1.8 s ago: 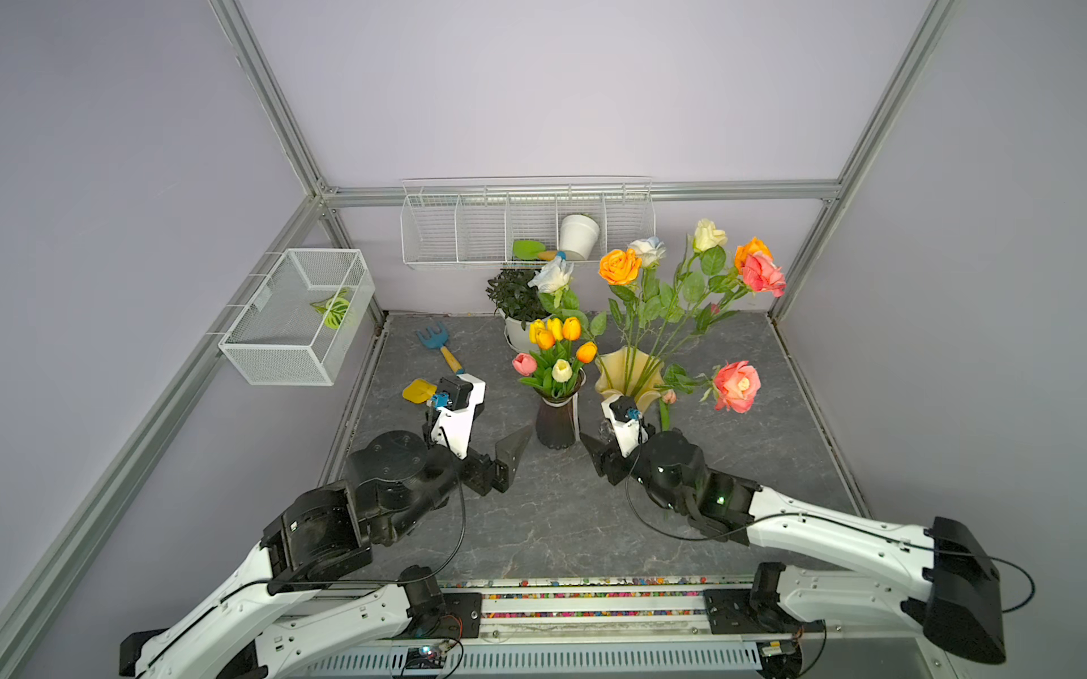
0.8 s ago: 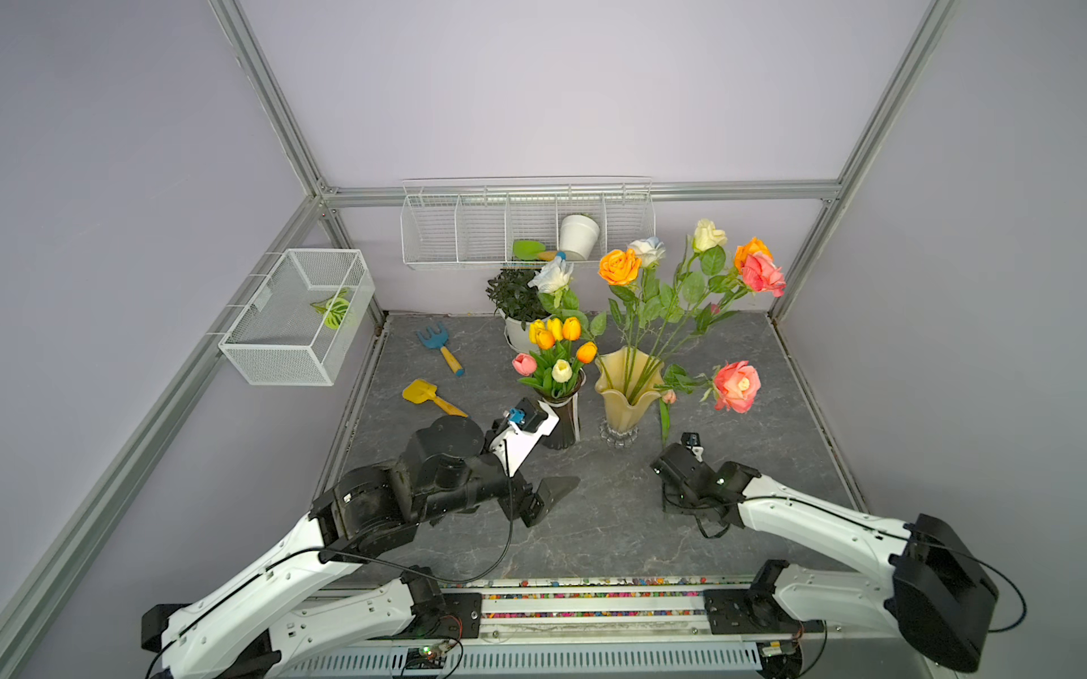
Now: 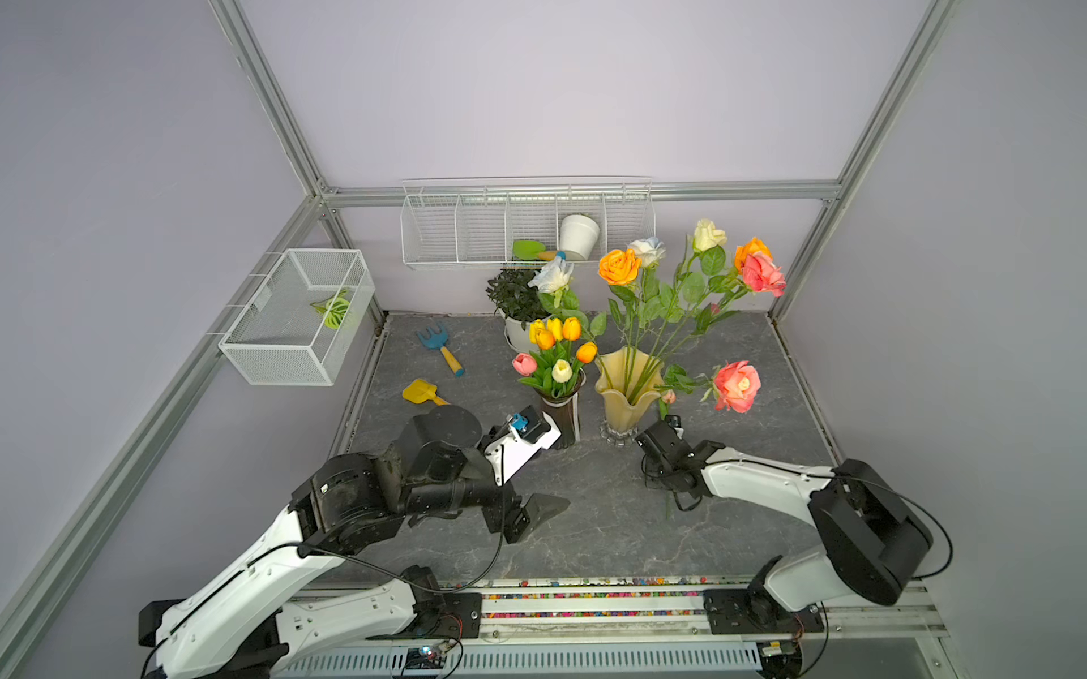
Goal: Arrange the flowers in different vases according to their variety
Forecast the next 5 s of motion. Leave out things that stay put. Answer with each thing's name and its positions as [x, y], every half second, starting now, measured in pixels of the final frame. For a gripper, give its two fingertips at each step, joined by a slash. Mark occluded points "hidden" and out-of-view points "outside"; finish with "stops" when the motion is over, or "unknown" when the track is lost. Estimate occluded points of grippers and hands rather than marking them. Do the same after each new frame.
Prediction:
pale pink tulip: [664, 446] [664, 446] [701, 458] [735, 487] [745, 499] [742, 499] [742, 499] [742, 499] [741, 497] [742, 483] [791, 433]
robot's left gripper: [541, 455]/[567, 505] [532, 446]/[561, 496] [535, 445]/[564, 495] [538, 440]/[567, 490] [532, 418]/[564, 468] [552, 419]/[583, 467] [548, 420]/[580, 469] [547, 419]/[579, 465] stops
robot's right gripper: [657, 472]/[670, 473] [662, 469]/[663, 469] [702, 481]/[703, 481] [779, 462]/[782, 463] [798, 404]/[800, 404] [786, 440]/[815, 457] [743, 460]/[776, 479] [732, 492]/[756, 504] [731, 489]/[742, 495] [737, 485]/[739, 486] [792, 426]/[794, 427]

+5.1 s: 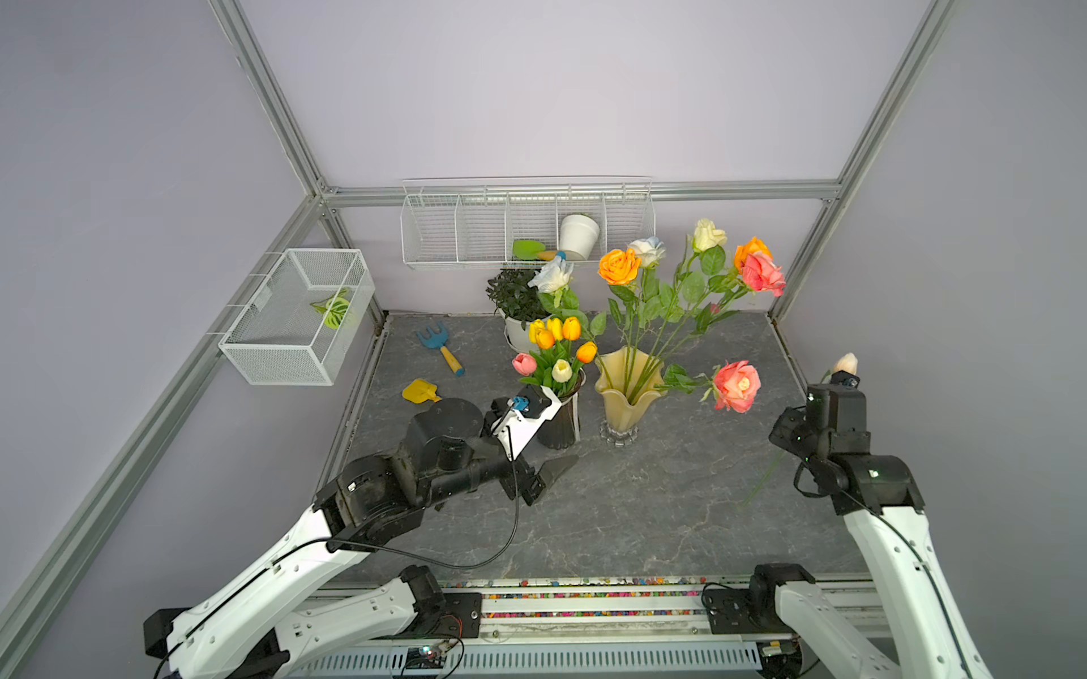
pale pink tulip: [803, 421] [887, 311] [850, 210] [608, 269] [563, 327] [566, 353] [582, 331] [586, 323] [581, 334] [576, 350] [575, 378]
robot's left gripper: [542, 414]/[576, 459] [531, 415]/[565, 461] [535, 414]/[569, 460] [532, 414]/[567, 459] [520, 415]/[556, 460] [507, 415]/[544, 460] [504, 415]/[541, 460] [491, 395]/[537, 428] stops
robot's right gripper: [796, 423]/[798, 424] [863, 318]/[865, 319] [825, 205]/[827, 205] [577, 269]/[580, 267] [575, 348]/[577, 346] [563, 374]/[565, 373] [574, 335]/[576, 334] [582, 321]/[584, 320] [572, 336]/[574, 335] [567, 347]/[573, 345] [566, 381]/[613, 361]

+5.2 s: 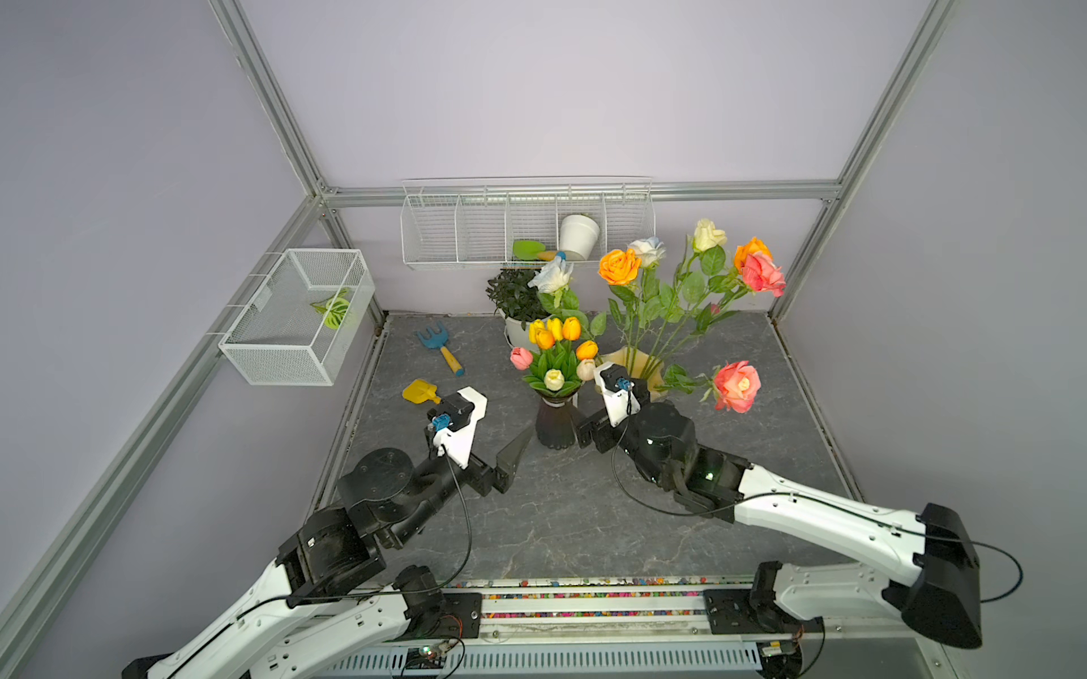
robot's left gripper: [486, 396]/[532, 429] [482, 388]/[532, 411] [416, 405]/[457, 388] [422, 417]/[456, 394] [414, 431]/[444, 405] [394, 427]/[427, 404] [389, 419]/[428, 402] [409, 405]/[450, 396] stops
robot's right gripper: [566, 404]/[610, 378] [580, 456]/[616, 421] [621, 495]/[660, 473] [679, 488]/[721, 499] [709, 443]/[743, 470] [717, 384]/[759, 395] [715, 379]/[758, 386] [721, 398]/[765, 407] [703, 405]/[744, 407] stops

